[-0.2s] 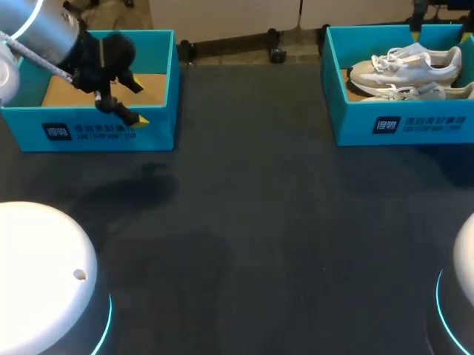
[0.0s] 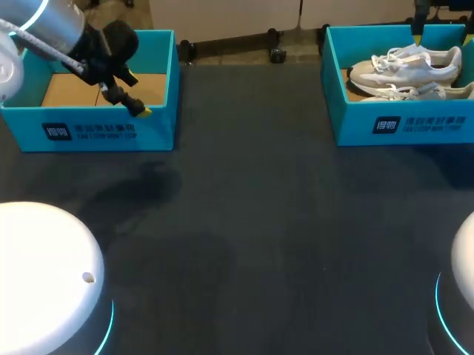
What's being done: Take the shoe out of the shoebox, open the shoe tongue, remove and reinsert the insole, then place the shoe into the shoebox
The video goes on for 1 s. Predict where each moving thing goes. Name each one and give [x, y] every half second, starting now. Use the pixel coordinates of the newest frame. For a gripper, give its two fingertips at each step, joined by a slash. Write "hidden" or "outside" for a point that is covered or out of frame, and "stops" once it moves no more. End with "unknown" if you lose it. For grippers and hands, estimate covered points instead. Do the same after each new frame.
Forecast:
robot's left gripper: [135, 84]/[148, 112] [132, 83]/[157, 105] [128, 80]/[160, 90]
robot's right gripper: [419, 46]/[460, 44] [421, 51]/[462, 50] [416, 60]/[456, 60]

